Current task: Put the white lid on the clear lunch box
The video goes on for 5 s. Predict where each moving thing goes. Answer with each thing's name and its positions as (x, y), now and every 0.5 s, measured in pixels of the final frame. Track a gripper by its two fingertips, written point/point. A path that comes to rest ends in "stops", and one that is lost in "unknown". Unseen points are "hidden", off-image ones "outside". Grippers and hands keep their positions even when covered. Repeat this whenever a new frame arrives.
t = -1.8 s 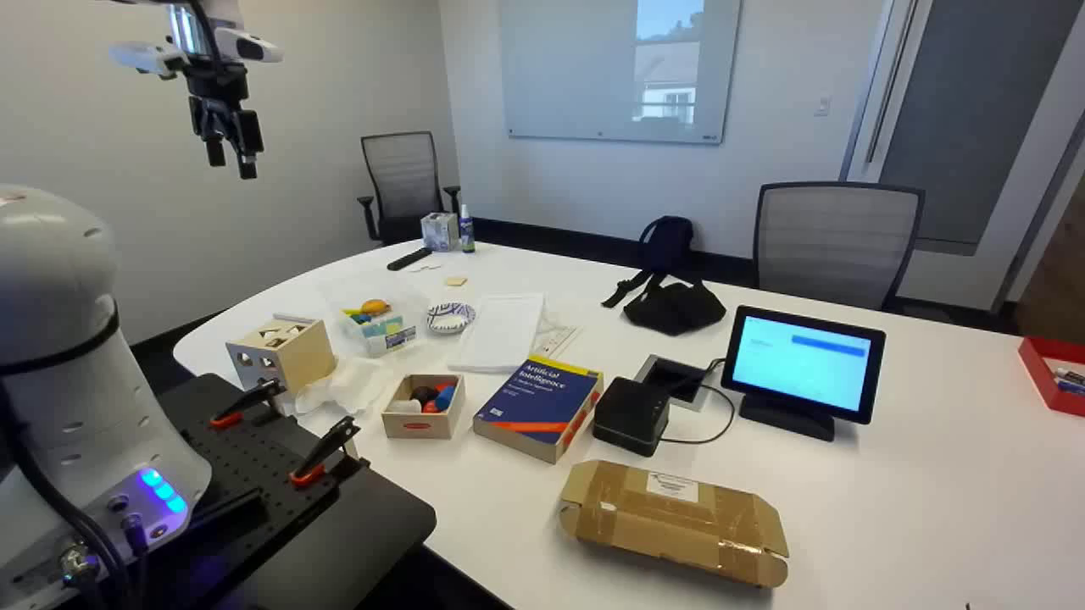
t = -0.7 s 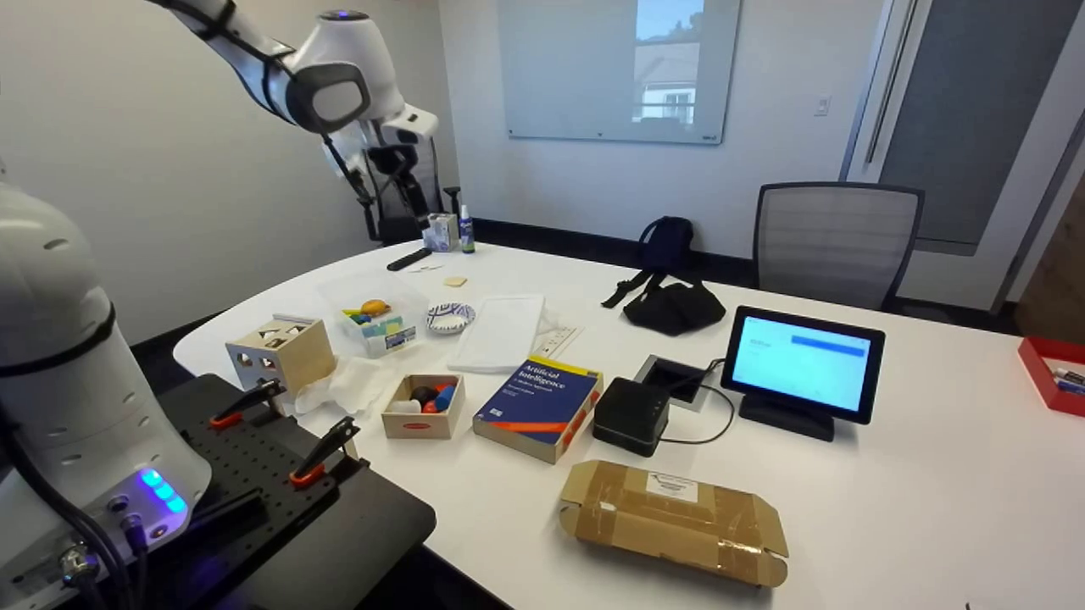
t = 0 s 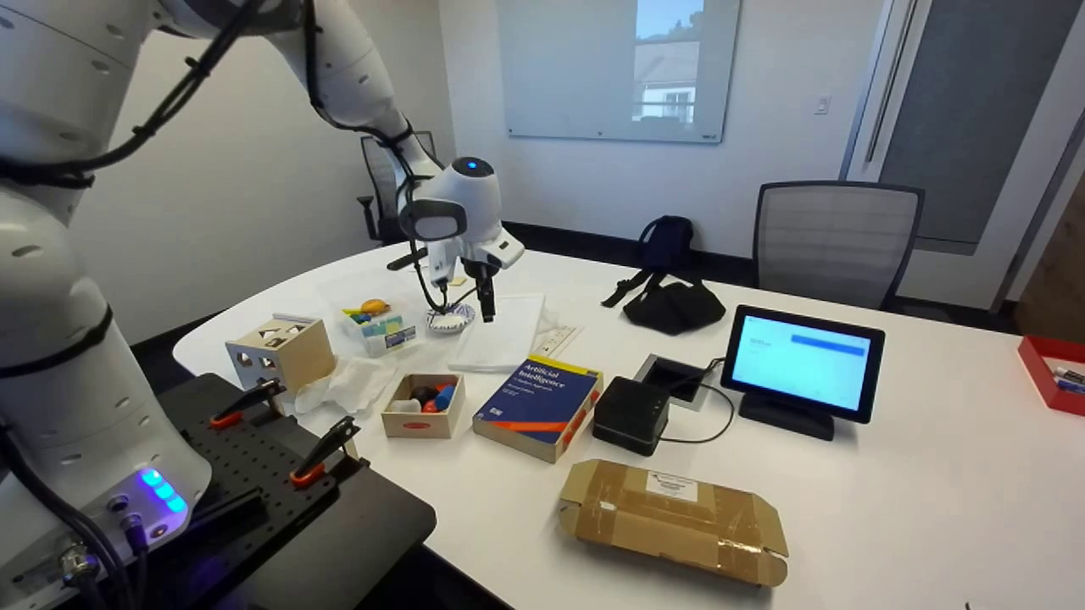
white plastic lid: (498, 330) (498, 330) (498, 330) (500, 327) (502, 324) (491, 286) (453, 252) (417, 251) (389, 257) (371, 259) (361, 260)
gripper: (488, 319)/(482, 292) (497, 356)/(494, 328) (500, 372)/(500, 342) (507, 376)/(506, 347) (513, 363)/(512, 349) (511, 309)/(510, 302) (484, 253)/(483, 247) (434, 258)/(433, 251) (394, 259)/(394, 252) (384, 266)/(383, 259) (384, 265)/(382, 259)

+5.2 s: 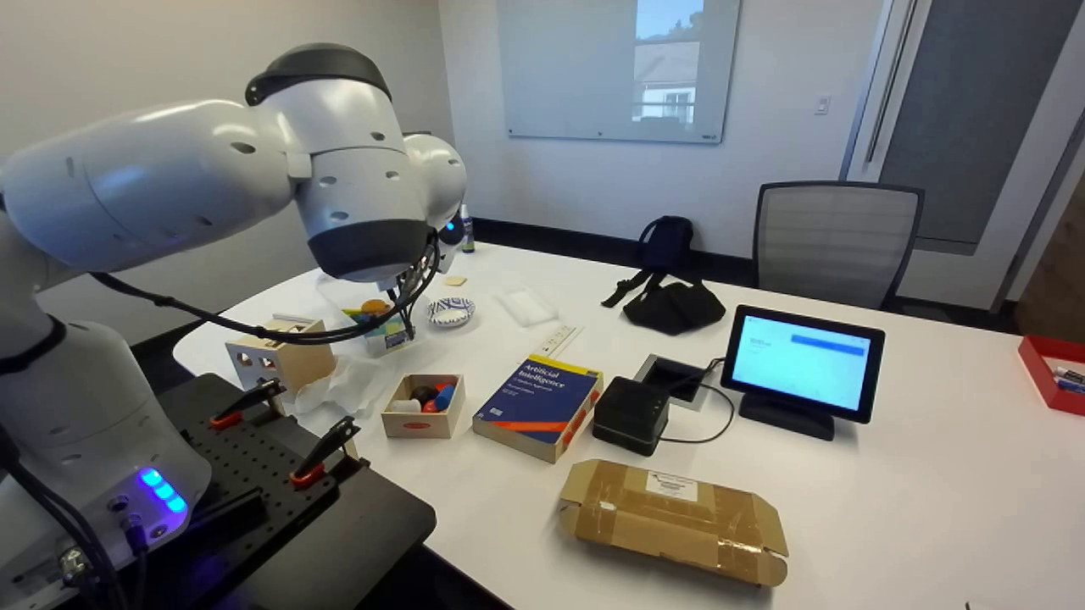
white plastic lid: (358, 261) (359, 269) (361, 275) (363, 280) (364, 285) (365, 288) (367, 287) (368, 292) stops
gripper: (388, 264)/(385, 258) (395, 271)/(393, 265) (400, 283)/(397, 277) (406, 297)/(404, 291) (409, 308)/(407, 302) (410, 312)/(408, 306) (412, 311)/(411, 305) (418, 323)/(413, 309) (425, 339)/(412, 310) (428, 336)/(412, 309) (420, 331)/(403, 305)

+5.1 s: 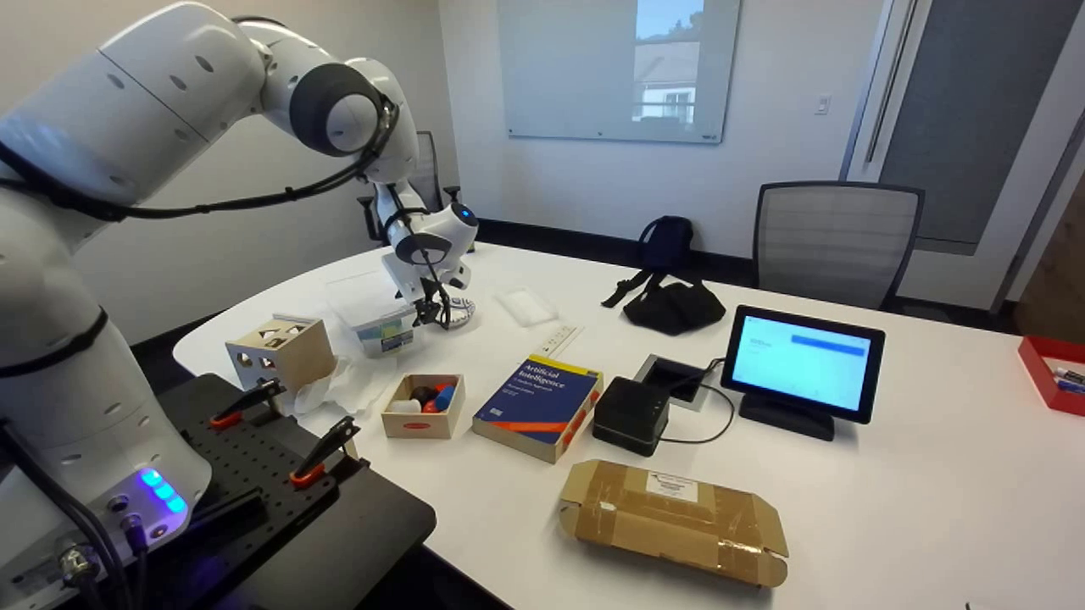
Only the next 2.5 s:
gripper: (417, 326)/(400, 300) (408, 297)/(388, 274) (397, 306)/(376, 284) (397, 326)/(375, 305) (398, 322)/(377, 301) (399, 290)/(378, 269)

